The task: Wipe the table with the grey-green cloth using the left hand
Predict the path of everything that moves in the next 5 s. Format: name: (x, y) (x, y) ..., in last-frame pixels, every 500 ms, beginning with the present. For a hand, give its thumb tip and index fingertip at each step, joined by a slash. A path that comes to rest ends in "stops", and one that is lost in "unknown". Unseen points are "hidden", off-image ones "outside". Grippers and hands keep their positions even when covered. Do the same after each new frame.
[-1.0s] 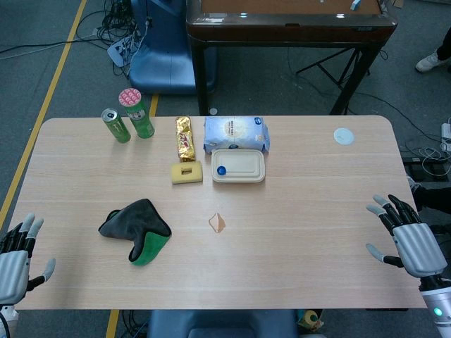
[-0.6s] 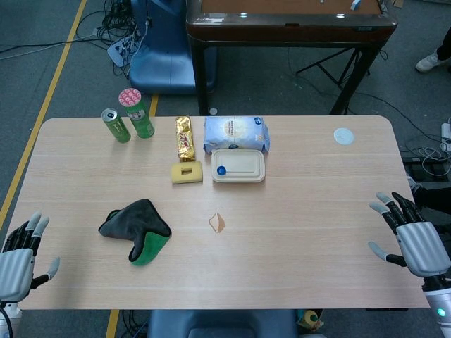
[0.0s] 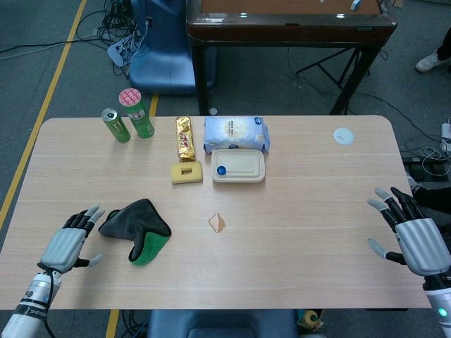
grey-green cloth: (139, 229) (139, 229) (139, 229) (139, 230) (142, 238) (161, 232) (189, 229) (208, 228) (202, 219) (195, 216) (207, 231)
left robot hand: (101, 256)/(104, 210) (130, 252)/(135, 207) (140, 248)/(144, 207) (140, 245)/(142, 211) (144, 243)/(143, 225) (164, 235)/(161, 215) (193, 235)/(194, 214) (208, 234)/(215, 214) (202, 223)/(209, 205) (200, 220)/(208, 204) (216, 237)/(225, 222)
right robot hand: (369, 240)/(369, 201) (374, 241)/(374, 201) (377, 241)/(378, 201) (379, 241)/(381, 201) (379, 241)/(381, 202) (376, 240)/(378, 201) (373, 239)/(374, 200) (373, 238)/(374, 199) (375, 238)/(377, 199) stops

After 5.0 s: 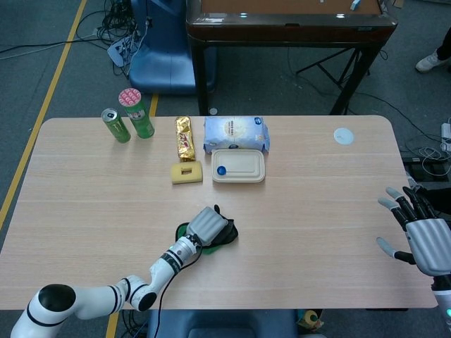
grey-green cloth: (208, 232) (212, 236) (189, 212) (190, 215) (202, 232) (189, 220) (168, 199) stops
left robot hand: (218, 239)/(227, 223) (218, 239)/(226, 224) (197, 218)/(203, 202) (199, 222)/(206, 207) (208, 238)/(216, 222) (185, 225)/(191, 205) (164, 204)/(167, 180) (164, 206)/(173, 173) (154, 203)/(162, 163) (119, 210)/(117, 166) (76, 232)/(64, 188)
right robot hand: (378, 239)/(379, 200) (379, 239)/(380, 200) (378, 239)/(379, 200) (376, 239)/(378, 199) (376, 239)/(377, 200) (372, 239)/(372, 199) (369, 238)/(369, 199) (372, 239)/(372, 199) (371, 238)/(372, 199) (370, 238)/(370, 199) (360, 240)/(358, 202)

